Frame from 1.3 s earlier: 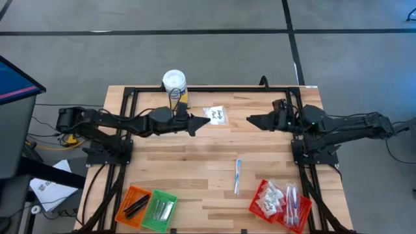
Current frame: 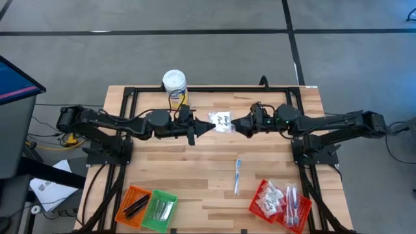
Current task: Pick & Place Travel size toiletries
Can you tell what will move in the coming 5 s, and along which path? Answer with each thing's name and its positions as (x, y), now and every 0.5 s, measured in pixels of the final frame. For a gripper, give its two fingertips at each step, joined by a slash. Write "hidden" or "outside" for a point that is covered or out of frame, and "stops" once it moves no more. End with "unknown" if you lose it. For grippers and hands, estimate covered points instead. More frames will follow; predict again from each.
small clear toiletry packet: (222, 122) (227, 124) (233, 127) (242, 136) (263, 171) (268, 198) (269, 199) (270, 200) (268, 199) (267, 203) (266, 203)
robot's left gripper: (215, 125)/(215, 125) (216, 127)/(216, 127) (216, 129)/(216, 130) (211, 126)/(211, 131) (209, 132)/(208, 136) (205, 155)/(203, 161) stops
robot's right gripper: (230, 122)/(229, 127) (230, 123)/(230, 123) (231, 123)/(231, 123) (244, 128)/(244, 128) (261, 166)/(261, 166) (268, 200)/(268, 200) (270, 210)/(270, 210) (275, 207)/(275, 207) (271, 203)/(271, 203) (270, 209)/(270, 209) (269, 209)/(269, 209)

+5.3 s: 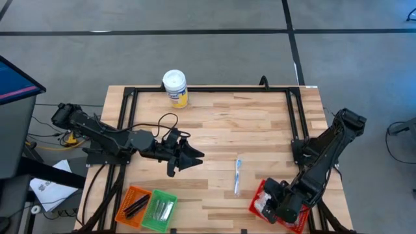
robot's left gripper: (205, 156)/(203, 162) (205, 155)/(203, 162) (205, 156)/(203, 162) (204, 157)/(203, 163) (209, 162)/(209, 167) (229, 184)/(230, 185) (247, 174)/(247, 174) (234, 184)/(234, 184) (241, 178)/(241, 178) (240, 179)/(240, 179) (230, 177)/(230, 177)
robot's right gripper: (265, 208)/(267, 206) (263, 212)/(266, 208) (263, 212)/(263, 212) (267, 207)/(267, 207) (258, 196)/(258, 195) (264, 182)/(265, 181) (269, 172)/(269, 172) (273, 158)/(273, 157) (269, 155)/(269, 155) (266, 158)/(266, 158) (265, 158)/(265, 158)

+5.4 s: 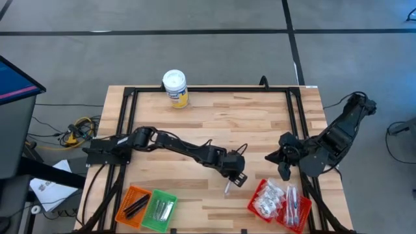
wrapped blue toothbrush: (232, 177) (228, 175) (226, 175) (226, 175) (225, 173) (232, 172) (238, 172) (242, 172) stops
robot's left gripper: (235, 175)/(237, 177) (227, 184)/(228, 185) (227, 172)/(229, 174) (219, 172)/(225, 180) (216, 173)/(219, 178) (217, 175)/(217, 175) (225, 173)/(225, 173) (235, 177)/(235, 177) (237, 175)/(237, 176) (238, 174)/(239, 174) (240, 173)/(240, 173)
robot's right gripper: (266, 157)/(266, 157) (266, 157)/(266, 157) (266, 157)/(266, 157) (266, 157)/(266, 157) (266, 155)/(266, 155) (266, 155)/(266, 155) (263, 161)/(264, 157) (252, 172)/(252, 160) (246, 176)/(246, 166) (246, 173)/(246, 170) (247, 178)/(246, 169)

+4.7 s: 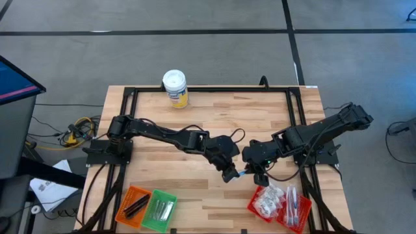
wrapped blue toothbrush: (244, 172) (244, 171) (244, 169) (243, 168) (242, 151) (245, 126) (240, 128) (237, 138) (234, 151) (235, 153) (242, 159)
robot's left gripper: (239, 174)/(239, 174) (240, 173)/(240, 173) (240, 173)/(241, 173) (242, 163)/(244, 166) (230, 123)/(233, 128) (228, 118)/(231, 123) (241, 119)/(241, 125) (241, 129)/(241, 130) (238, 147)/(238, 148) (238, 146)/(238, 147) (226, 145)/(225, 154)
robot's right gripper: (246, 173)/(246, 170) (248, 179)/(247, 168) (250, 173)/(250, 172) (249, 171)/(249, 171) (241, 159)/(241, 159) (248, 127)/(248, 127) (234, 136)/(234, 136) (233, 140)/(233, 139) (232, 155)/(230, 152) (231, 156)/(231, 155) (235, 162)/(235, 161)

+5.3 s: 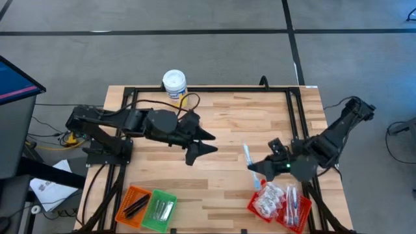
wrapped blue toothbrush: (251, 165) (279, 183) (289, 199) (295, 205) (298, 204) (303, 202) (303, 201) hidden hidden (303, 201) (303, 201)
robot's left gripper: (215, 139)/(218, 149) (215, 146)/(219, 154) (222, 149)/(225, 154) (220, 151)/(223, 156) (221, 153)/(224, 157) (222, 150)/(225, 154) (223, 151)/(225, 156) (224, 155)/(225, 162) (223, 156)/(224, 164) (224, 153)/(225, 160) (224, 152)/(225, 160)
robot's right gripper: (248, 166)/(248, 166) (274, 180)/(275, 180) (293, 200)/(293, 200) (285, 204)/(286, 203) (290, 202)/(291, 202) (289, 209)/(298, 205) (277, 202)/(287, 197) (283, 197)/(287, 193) (281, 192)/(282, 192) (274, 193)/(274, 193) (280, 192)/(280, 192)

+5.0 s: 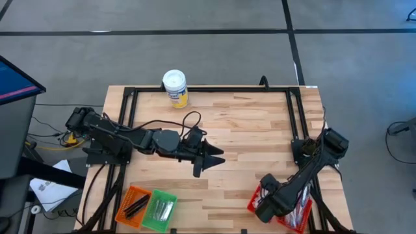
robot's left gripper: (224, 152)/(225, 160) (224, 150)/(226, 158) (225, 149)/(226, 157) (225, 149)/(226, 157) (225, 149)/(226, 157) (224, 150)/(226, 158) (224, 151)/(226, 159) (224, 151)/(225, 159) (224, 151)/(225, 159) (225, 147)/(226, 154) (225, 125)/(227, 128)
robot's right gripper: (280, 192)/(280, 192) (295, 195)/(295, 195) (303, 184)/(303, 184) (291, 175)/(291, 175) (261, 172)/(261, 172) (244, 186)/(244, 186) (246, 196)/(246, 196) (251, 202)/(251, 202) (249, 193)/(249, 193) (230, 173)/(230, 173) (245, 153)/(245, 153)

